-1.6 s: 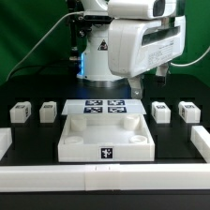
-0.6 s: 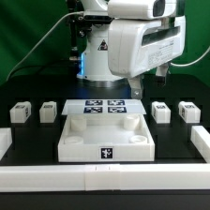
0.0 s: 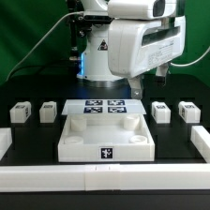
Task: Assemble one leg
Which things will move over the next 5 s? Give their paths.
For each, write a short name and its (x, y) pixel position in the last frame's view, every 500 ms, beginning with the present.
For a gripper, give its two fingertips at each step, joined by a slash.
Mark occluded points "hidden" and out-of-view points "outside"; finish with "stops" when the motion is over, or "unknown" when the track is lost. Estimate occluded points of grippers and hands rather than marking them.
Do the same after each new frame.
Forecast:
gripper: (141, 98)/(157, 88) (136, 91)/(142, 81) (136, 92)/(122, 82) (109, 98)/(99, 86) (113, 111)/(107, 95) (100, 112)/(99, 96) (101, 128)/(100, 111) (97, 129)/(96, 113) (97, 126)/(96, 117) (96, 122)/(96, 120) (96, 122)/(96, 120)

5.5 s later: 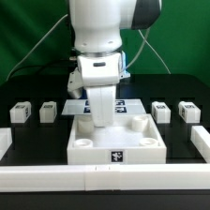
white square tabletop: (116, 139) (146, 146) (160, 150) stops
gripper: (106, 124)/(106, 122) (136, 131)/(135, 129) (143, 134)/(143, 132) (143, 137)/(141, 129) (144, 142)/(140, 125) (144, 141)/(141, 124) (161, 114)/(168, 103) (168, 111)/(190, 102) (188, 100)/outside (183, 100)/outside (188, 101)/outside

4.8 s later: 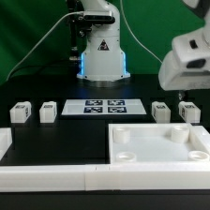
white table leg with tags: (190, 112) (190, 112) (190, 112) (190, 112) (190, 112) (191, 112) (191, 112) (195, 93) (199, 77) (202, 70) hidden
gripper: (189, 100)/outside (186, 104)/outside (183, 107)/outside (180, 113)/(207, 111) (179, 112)/(206, 110) (187, 112)/(198, 111) (187, 112)/(199, 111) (188, 106)/(200, 105) (195, 66)/(208, 65) (203, 73)/outside outside

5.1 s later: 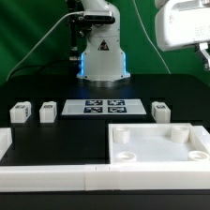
white table leg with tags: hidden (208, 95) (208, 93) (208, 98) (208, 113) (204, 121) (203, 126) (201, 130) (200, 131) (200, 133) (201, 133)
gripper: outside (207, 85)/outside (208, 83)/outside (201, 91)/outside (206, 106)/outside (200, 113)/outside (195, 122)/outside (196, 121)/outside (192, 123)/(208, 120) (192, 127)/(208, 124) (190, 128)/outside

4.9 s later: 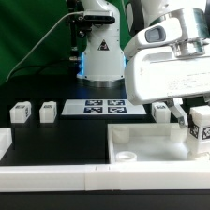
gripper: (192, 127)/(208, 124) (182, 129)/outside (182, 129)/outside (192, 112)/outside (195, 114)/outside (197, 122)/outside (188, 133)/outside (193, 132)/outside (192, 130)/outside (198, 127)/outside (205, 126)/outside

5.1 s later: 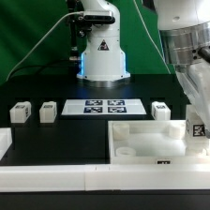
white table leg with tags: (198, 131) (199, 131) (199, 132) (199, 132) (199, 132) (198, 132) (199, 133) stops
gripper: (206, 126)/outside (200, 122)/outside (193, 122)/outside (182, 130)/outside (190, 130)/outside (191, 130)/(208, 132) (200, 129)/(208, 134) (200, 127)/outside (191, 130)/outside (189, 134)/outside (194, 134)/outside

